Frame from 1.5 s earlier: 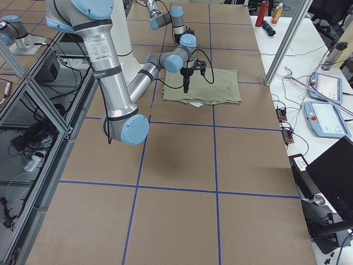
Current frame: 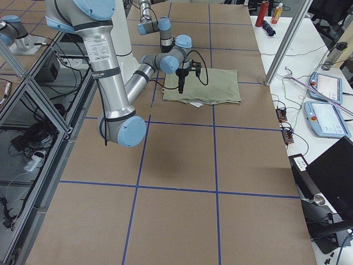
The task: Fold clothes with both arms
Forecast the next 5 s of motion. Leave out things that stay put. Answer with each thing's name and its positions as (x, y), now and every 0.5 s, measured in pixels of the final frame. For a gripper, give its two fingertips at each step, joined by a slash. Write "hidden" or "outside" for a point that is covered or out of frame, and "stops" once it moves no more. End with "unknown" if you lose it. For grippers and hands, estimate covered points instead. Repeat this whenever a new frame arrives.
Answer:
robot's right gripper: (182, 82)/(181, 93) (182, 82)/(181, 93) (182, 82)/(181, 93) (182, 83)/(181, 93) (180, 83)/(178, 93) (172, 82)/(167, 91) (166, 84)/(159, 93) (168, 87)/(160, 95) (168, 90)/(160, 97) stops

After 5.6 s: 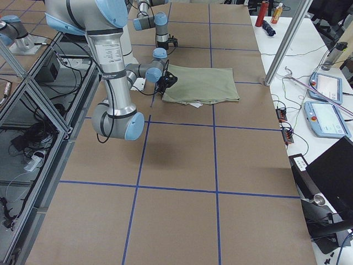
olive green shirt: (200, 84) (197, 83) (194, 82) (190, 82) (185, 81) (187, 82) (191, 82) (193, 83) stops
robot's left gripper: (165, 67)/(165, 67) (165, 66)/(165, 66) (162, 62)/(162, 62) (152, 57)/(152, 57) (152, 55)/(152, 55) (169, 55)/(169, 55) (186, 58)/(186, 58) (194, 60)/(194, 60) (197, 61)/(197, 61) (211, 64)/(211, 64) (225, 51)/(227, 57)
robot's right gripper: (164, 94)/(163, 95) (165, 90)/(164, 90) (161, 84)/(161, 85) (147, 74)/(146, 75) (151, 74)/(150, 75) (167, 75)/(166, 75) (183, 78)/(182, 78) (193, 83)/(192, 83) (198, 84)/(198, 84) (206, 87)/(203, 91) (215, 83)/(207, 91)

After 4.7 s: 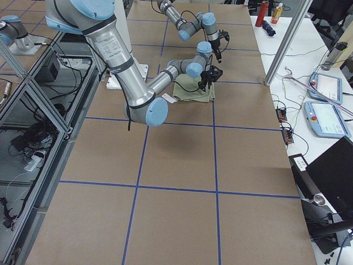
robot's left gripper: (218, 60)/(219, 63) (226, 48)/(229, 54) (230, 25)/(230, 31) (224, 5)/(221, 12) outside outside outside outside stops
robot's right gripper: (209, 86)/(204, 91) (218, 82)/(211, 91) (231, 97)/(226, 108) (228, 136)/(228, 152) (206, 166)/(211, 185) (193, 178)/(197, 198) (190, 173)/(190, 193) (188, 165)/(187, 185) (190, 159)/(188, 179) stops

